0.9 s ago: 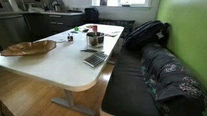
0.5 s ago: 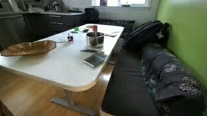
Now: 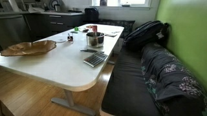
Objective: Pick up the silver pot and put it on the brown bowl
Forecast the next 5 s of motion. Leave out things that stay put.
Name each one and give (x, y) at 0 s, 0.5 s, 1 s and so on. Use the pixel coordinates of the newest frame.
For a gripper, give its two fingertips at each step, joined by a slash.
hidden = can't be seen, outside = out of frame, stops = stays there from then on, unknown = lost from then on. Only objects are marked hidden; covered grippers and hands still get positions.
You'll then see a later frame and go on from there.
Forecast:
silver pot: (95, 40) (95, 40) (95, 40) (95, 40) (95, 40) (95, 40) (95, 40) (95, 40) (88, 36) (75, 33) (67, 30)
gripper: outside (99, 4)/(89, 3) (100, 28)/(94, 24) (101, 37)/(97, 33) (100, 37)/(96, 33) (98, 42)/(95, 38) (98, 45)/(97, 43) (98, 44)/(98, 44) (92, 41)/(92, 41) (82, 35)/(82, 35) (73, 31)/(73, 31)

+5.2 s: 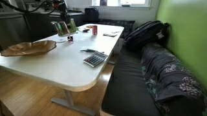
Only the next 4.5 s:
silver pot: (65, 28) (59, 23) (47, 28) (36, 34) (30, 37) (33, 39) (36, 40) (34, 42) stops
gripper: (70, 28)/(70, 28) (61, 24)/(61, 24) (51, 31)/(51, 31) (34, 38)/(34, 38) (36, 40)/(36, 40) (41, 42)/(41, 42) (40, 45)/(40, 44) (39, 47)/(39, 46) (43, 44)/(42, 42) (46, 26)/(40, 22)

